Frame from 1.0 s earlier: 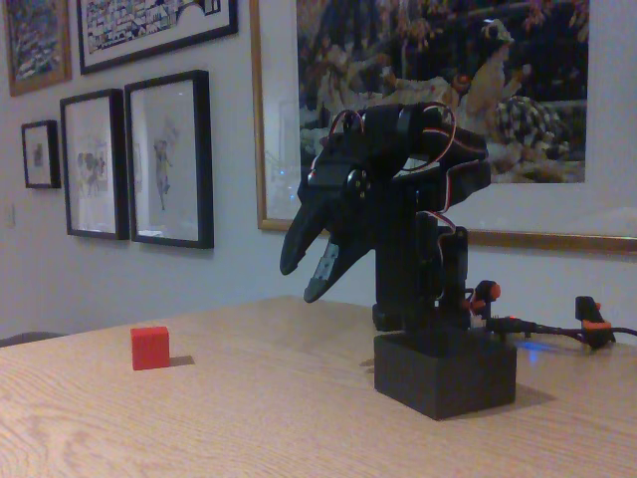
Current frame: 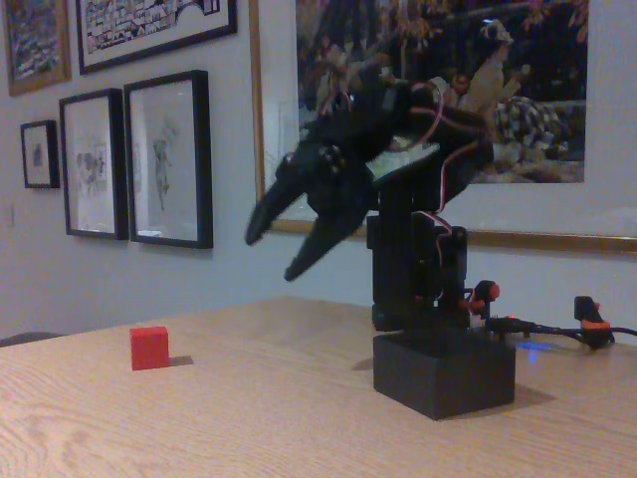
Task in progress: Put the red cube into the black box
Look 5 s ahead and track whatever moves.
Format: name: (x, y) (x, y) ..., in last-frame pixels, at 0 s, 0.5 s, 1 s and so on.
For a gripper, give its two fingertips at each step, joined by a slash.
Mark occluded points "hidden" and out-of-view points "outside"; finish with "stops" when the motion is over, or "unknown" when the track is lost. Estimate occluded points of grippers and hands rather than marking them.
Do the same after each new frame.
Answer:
red cube: (149, 348) (149, 348) (149, 348) (150, 348) (150, 348) (173, 326) (200, 300) (228, 273) (309, 240) (411, 207) (452, 247)
black robot gripper: (249, 243)/(288, 280) (156, 267)/(215, 296) (121, 300)/(187, 324) (118, 319)/(185, 341) (121, 335)/(187, 353) (147, 321)/(204, 336) (178, 300)/(224, 313) (210, 279)/(245, 289) (310, 250)/(315, 257) (427, 215)/(406, 224) (473, 257)/(442, 261)

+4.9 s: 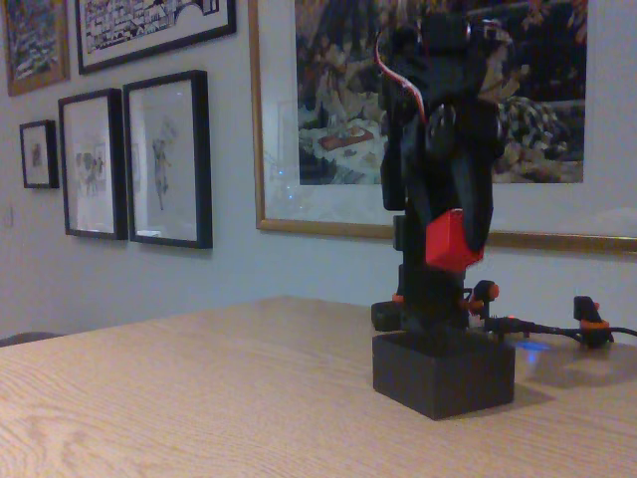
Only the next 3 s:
red cube: (454, 241) (446, 272) (440, 302) (445, 330) (451, 358) (454, 374) (454, 374)
black robot gripper: (475, 251)/(444, 255) (465, 282)/(437, 283) (456, 308)/(430, 306) (444, 314)/(423, 310) (433, 319)/(416, 313) (392, 306)/(385, 306) (306, 266)/(319, 284)

